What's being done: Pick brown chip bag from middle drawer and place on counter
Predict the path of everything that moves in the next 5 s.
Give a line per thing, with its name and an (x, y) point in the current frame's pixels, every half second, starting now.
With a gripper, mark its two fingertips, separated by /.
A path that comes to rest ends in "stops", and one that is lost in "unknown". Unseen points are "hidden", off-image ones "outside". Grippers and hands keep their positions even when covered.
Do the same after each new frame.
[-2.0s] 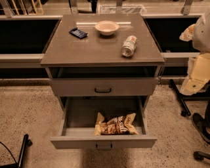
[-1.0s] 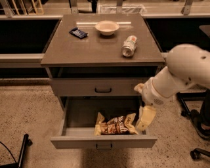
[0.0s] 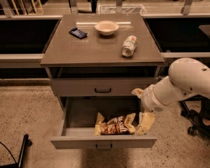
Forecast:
robot gripper: (132, 93)/(136, 134) (119, 94)/(120, 129) (109, 99)/(110, 130) (104, 105)/(105, 133) (103, 110)/(104, 133) (102, 114)/(104, 134) (101, 117)/(103, 134) (100, 119)/(103, 134) (100, 121)/(102, 132) (100, 122)/(102, 133) (99, 124)/(101, 133)

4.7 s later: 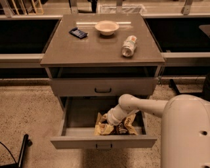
brown chip bag: (115, 125) (115, 126) (115, 126) (113, 124) (111, 122) (111, 116) (113, 112) (122, 100) (131, 86) (135, 71) (136, 56)
robot gripper: (100, 122)/(102, 134) (99, 125)/(101, 132) (100, 126)/(101, 129) (100, 121)/(102, 124) (100, 116)/(102, 119) (106, 108)/(107, 112) (112, 102)/(114, 106) (120, 90)/(122, 94) (128, 73)/(130, 77) (131, 55)/(133, 59) (132, 36)/(134, 41)

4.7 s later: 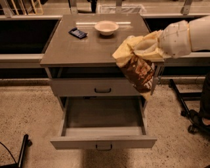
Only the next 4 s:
brown chip bag: (136, 65) (136, 51) (122, 38) (106, 30) (103, 28) (98, 28) (94, 29) (92, 31) (91, 31)
robot gripper: (132, 48)/(134, 52) (131, 30)/(134, 35) (116, 12)/(120, 17) (100, 1)/(104, 5) (96, 0)/(100, 4) (93, 3)/(96, 8) (89, 6)/(92, 11) (85, 8)/(88, 12) (84, 8)/(88, 12)

